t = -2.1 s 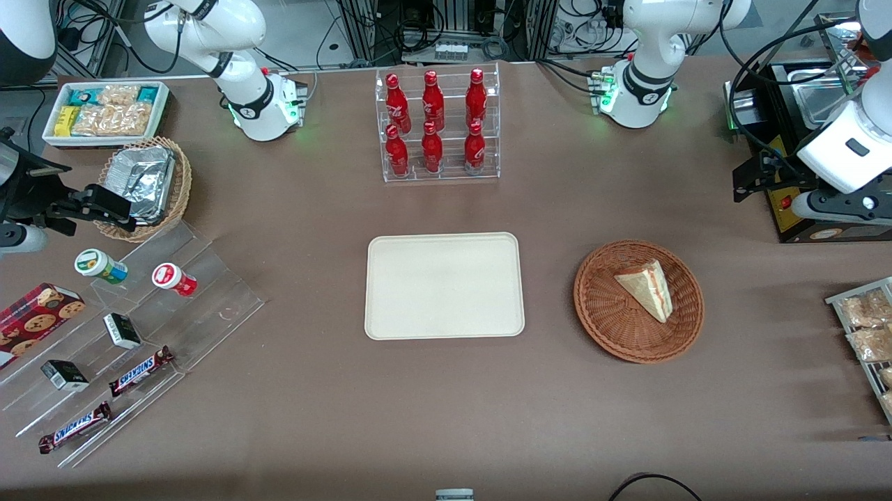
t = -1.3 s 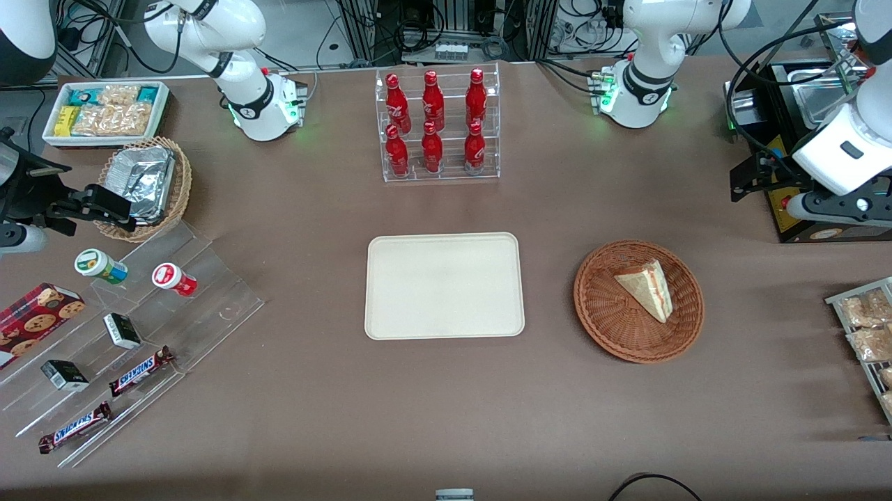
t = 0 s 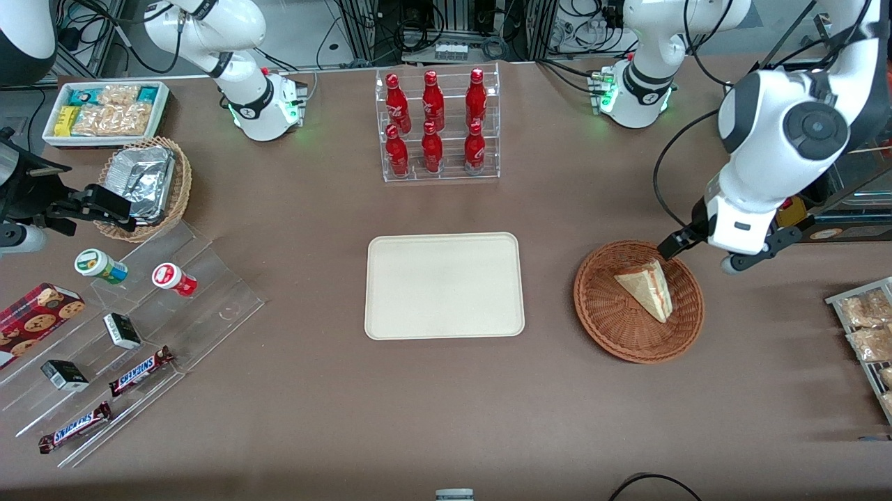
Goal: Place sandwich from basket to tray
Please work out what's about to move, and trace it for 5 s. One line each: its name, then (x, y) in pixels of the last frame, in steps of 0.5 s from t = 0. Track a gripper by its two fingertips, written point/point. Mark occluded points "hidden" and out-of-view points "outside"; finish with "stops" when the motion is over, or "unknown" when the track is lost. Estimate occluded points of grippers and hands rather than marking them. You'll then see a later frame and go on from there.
wedge sandwich: (647, 288) (647, 288) (647, 288) (647, 288) (647, 286) (648, 281) (620, 280) (575, 279) (526, 277) (484, 276) (479, 278)
gripper: (665, 257)/(703, 236) (650, 274)/(682, 253) (647, 276)/(679, 256) (642, 282)/(666, 262) (649, 277)/(656, 271) (653, 262)/(658, 259) (621, 255)/(627, 253) (569, 248)/(574, 247) (520, 250)/(525, 249) (485, 250)/(490, 250) (481, 258)/(486, 258)

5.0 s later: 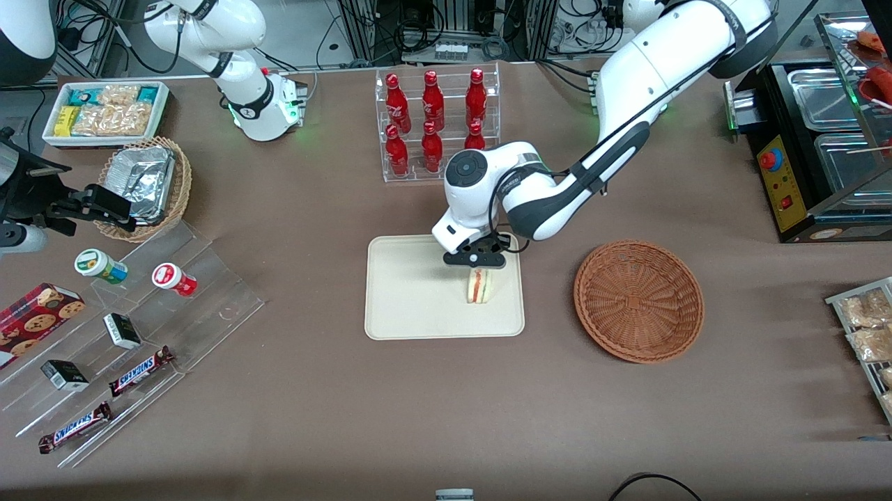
gripper: (481, 257)/(486, 257) (472, 260)/(489, 260) (462, 259)/(501, 257) (479, 255)/(520, 248) (503, 252)/(547, 238) (534, 256)/(582, 239) (613, 249)/(666, 237) (700, 212)/(760, 208) (728, 188)/(792, 190) (709, 168)/(772, 173) (696, 166)/(758, 172)

